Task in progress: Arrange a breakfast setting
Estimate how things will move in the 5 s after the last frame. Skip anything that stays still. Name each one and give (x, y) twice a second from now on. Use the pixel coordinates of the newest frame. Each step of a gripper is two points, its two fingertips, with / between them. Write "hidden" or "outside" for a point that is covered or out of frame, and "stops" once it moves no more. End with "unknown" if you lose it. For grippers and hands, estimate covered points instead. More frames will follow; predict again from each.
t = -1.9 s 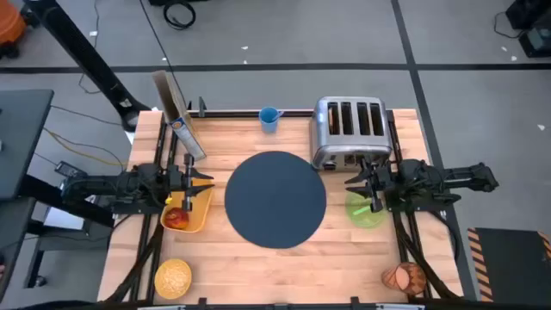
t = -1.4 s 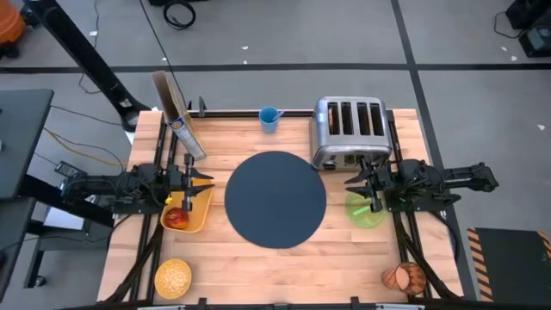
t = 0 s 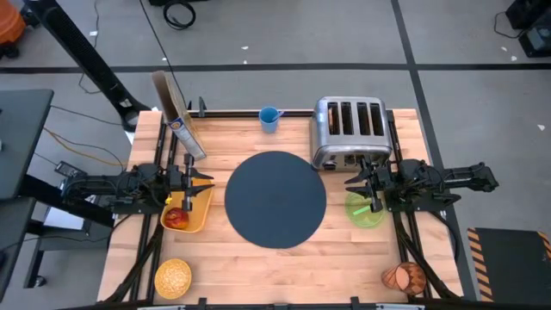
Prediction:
robot's left gripper: (215, 179)/(215, 185) (215, 179)/(215, 185) (215, 179)/(215, 185) (215, 179)/(215, 185) (214, 177)/(214, 183) (206, 177)/(204, 183) (218, 211)/(215, 216) (219, 262)/(219, 264) (204, 294)/(204, 294) (185, 283)/(192, 287) (184, 279)/(193, 284)
robot's right gripper: (344, 188)/(343, 183) (344, 188)/(343, 183) (345, 187)/(344, 182) (349, 171)/(349, 166) (337, 180)/(336, 174) (319, 176)/(319, 172) (306, 172)/(307, 170) (305, 179)/(306, 176) (314, 210)/(313, 206) (314, 212)/(314, 203) (313, 207)/(313, 198)

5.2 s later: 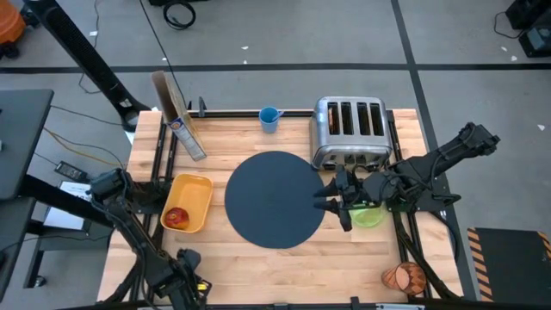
yellow patterned bowl: hidden hidden hidden hidden (264, 200) (269, 196) (273, 193) stops
robot's left gripper: (184, 281)/(191, 285) (184, 287)/(185, 288) (196, 286)/(196, 287) (228, 262)/(228, 263) (255, 216)/(255, 217) (262, 204)/(261, 205) (262, 204)/(261, 206) (263, 204)/(262, 206) (262, 199)/(258, 206) (254, 194)/(253, 202) (229, 170)/(235, 176)
robot's right gripper: (312, 205)/(312, 196) (310, 201)/(310, 192) (310, 201)/(310, 191) (318, 217)/(317, 208) (327, 252)/(327, 244) (318, 274)/(319, 268) (313, 278)/(314, 272) (313, 277)/(314, 271) (313, 276)/(313, 270) (318, 238)/(317, 230) (325, 201)/(324, 192)

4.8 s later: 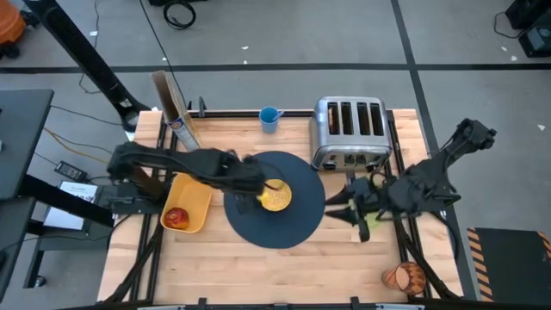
almond cereal box: (179, 116) (179, 116) (179, 116) (179, 116) (180, 116) (183, 115) (188, 114) (193, 112) (205, 105) (224, 87) (235, 76)
robot's left gripper: (243, 178)/(247, 186) (213, 176)/(222, 179) (188, 178)/(205, 177) (178, 149)/(196, 145) (177, 133)/(194, 127) (175, 126)/(189, 120) (179, 123)/(186, 120) (185, 112)/(185, 112) (194, 100)/(194, 100) (206, 87)/(206, 87) (205, 78)/(205, 78)
robot's right gripper: (323, 212)/(322, 203) (323, 197)/(323, 184) (324, 201)/(324, 184) (320, 190)/(322, 173) (316, 177)/(320, 160) (314, 174)/(318, 157) (314, 174)/(318, 157) (315, 176)/(318, 159) (319, 173)/(321, 155) (331, 154)/(330, 134) (306, 139)/(306, 118)

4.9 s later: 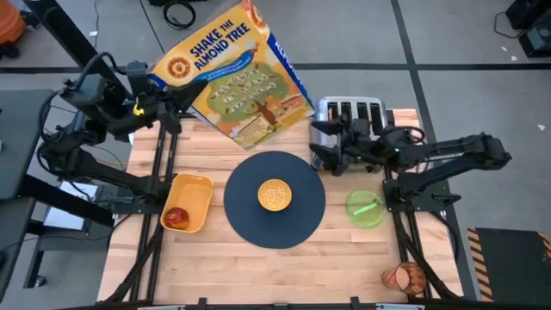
almond cereal box: (233, 77) (243, 73) (252, 72) (262, 74) (266, 74) (276, 71) (291, 78) (303, 90) (312, 86) (313, 84) (315, 81)
robot's left gripper: (206, 80)/(206, 80) (211, 76)/(211, 77) (226, 80)/(226, 80) (233, 82)/(233, 82) (234, 81)/(234, 81) (219, 74)/(219, 85) (227, 86)/(230, 102) (236, 95)/(238, 110) (240, 112)/(242, 128) (249, 111)/(251, 119) (244, 110)/(244, 110)
robot's right gripper: (308, 142)/(309, 121) (309, 128)/(305, 105) (313, 113)/(306, 91) (313, 107)/(308, 91) (313, 103)/(310, 91) (334, 95)/(330, 81) (346, 109)/(341, 95) (353, 120)/(349, 104) (363, 116)/(360, 101) stops

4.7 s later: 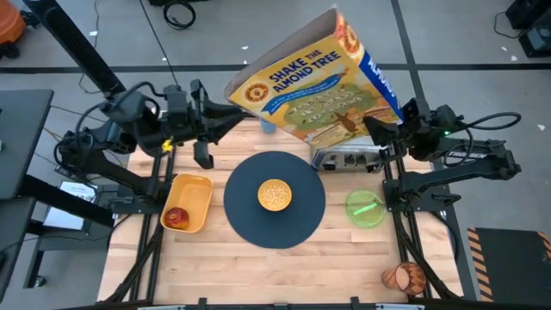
almond cereal box: (315, 82) (315, 80) (315, 78) (317, 87) (321, 109) (325, 138) (329, 159) (334, 170) (333, 177) (332, 180) (330, 181)
robot's left gripper: (243, 109)/(243, 115) (244, 109)/(244, 110) (253, 105)/(253, 105) (242, 120)/(242, 120) (228, 145)/(229, 145) (228, 168)/(228, 169) (245, 190)/(245, 191) (249, 192)/(249, 193) (256, 192)/(257, 192) (266, 203)/(266, 203) (269, 203)/(269, 203)
robot's right gripper: (365, 116)/(361, 100) (359, 116)/(355, 101) (353, 116)/(351, 101) (365, 113)/(363, 98) (370, 130)/(366, 116) (366, 158)/(361, 145) (370, 168)/(365, 158) (369, 175)/(365, 165) (365, 179)/(362, 169) (361, 181)/(359, 171) (357, 180)/(357, 170)

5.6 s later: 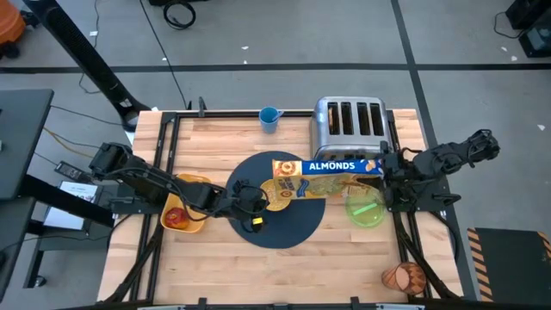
almond cereal box: (327, 179) (322, 182) (318, 185) (316, 183) (311, 181) (306, 180) (305, 179) (306, 178) (307, 181) (314, 177) (318, 178)
robot's left gripper: (268, 203)/(269, 203) (268, 203)/(268, 203) (268, 204)/(268, 204) (268, 204)/(268, 204) (267, 206)/(267, 206) (263, 209)/(264, 209) (262, 211)/(263, 211) (261, 210)/(262, 211) (259, 208)/(259, 208) stops
robot's right gripper: (354, 179)/(354, 168) (350, 182)/(350, 170) (348, 184)/(347, 172) (345, 182)/(344, 170) (340, 181)/(339, 168) (336, 179)/(334, 167) (335, 178)/(333, 165) (335, 179)/(333, 166) (336, 180)/(335, 170) (345, 177)/(344, 168) (348, 177)/(347, 168)

